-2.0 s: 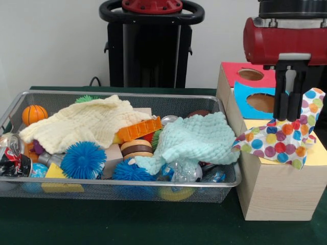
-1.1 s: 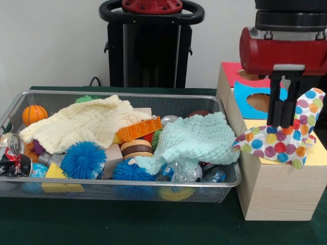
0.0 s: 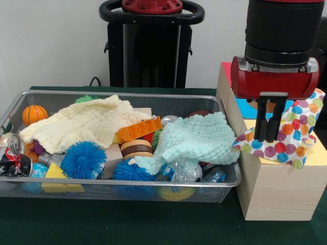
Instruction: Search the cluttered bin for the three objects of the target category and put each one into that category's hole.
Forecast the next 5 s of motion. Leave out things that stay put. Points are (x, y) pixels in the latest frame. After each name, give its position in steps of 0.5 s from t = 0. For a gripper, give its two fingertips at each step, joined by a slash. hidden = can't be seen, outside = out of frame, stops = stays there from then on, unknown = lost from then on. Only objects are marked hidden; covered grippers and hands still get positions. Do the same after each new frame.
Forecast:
gripper: (262, 141)/(262, 141) (261, 139)/(261, 139) (263, 139)/(263, 139) (272, 138)/(272, 138) (279, 137)/(279, 137) (284, 137)/(284, 137) (288, 136)/(288, 136) (287, 138)/(287, 138) stops

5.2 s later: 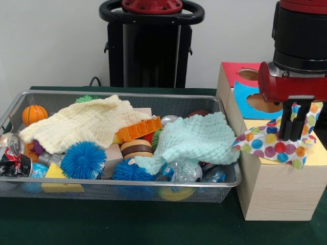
gripper: (285, 140)/(285, 140) (283, 139)/(283, 139) (283, 139)/(283, 139) (283, 139)/(283, 139) (284, 139)/(284, 139) (284, 139)/(284, 139) (285, 139)/(285, 139) (288, 131)/(288, 131) (290, 124)/(290, 124) stops

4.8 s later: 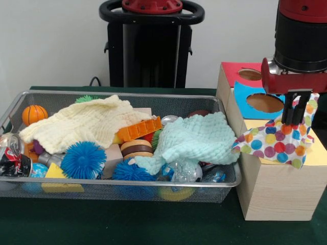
polka-dot wrapping paper: (283, 137) (283, 137) (279, 139) (274, 144) (273, 144) (272, 146) (272, 148) (273, 150) (273, 151) stops
gripper: (287, 124)/(287, 124) (287, 124)/(287, 124) (284, 128)/(284, 128) (280, 133)/(280, 133) (278, 135)/(278, 135) (275, 139)/(275, 139) (275, 144)/(275, 144) (277, 149)/(277, 149) (278, 150)/(278, 150) stops

